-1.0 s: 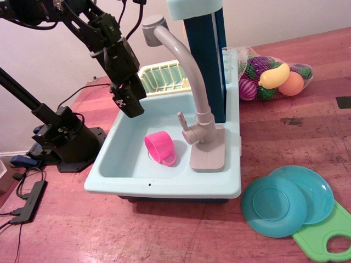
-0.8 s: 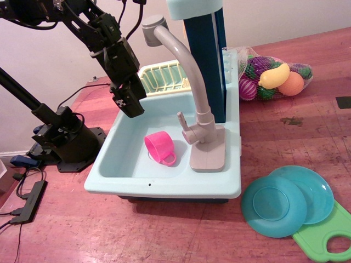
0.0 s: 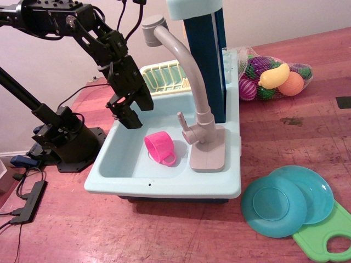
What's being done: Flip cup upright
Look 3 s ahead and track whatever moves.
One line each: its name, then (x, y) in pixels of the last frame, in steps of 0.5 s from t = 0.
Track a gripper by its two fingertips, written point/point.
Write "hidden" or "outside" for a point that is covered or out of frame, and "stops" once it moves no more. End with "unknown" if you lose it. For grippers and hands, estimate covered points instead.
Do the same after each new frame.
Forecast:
pink plastic cup: (160, 147) (159, 150) (151, 162) (160, 160) (160, 156) stops
black robot gripper: (135, 127)/(148, 109) (141, 142)/(155, 124) (155, 160)/(172, 144) (162, 155)/(170, 147) (157, 137)/(167, 122) (151, 135)/(163, 117) (151, 135)/(163, 117)

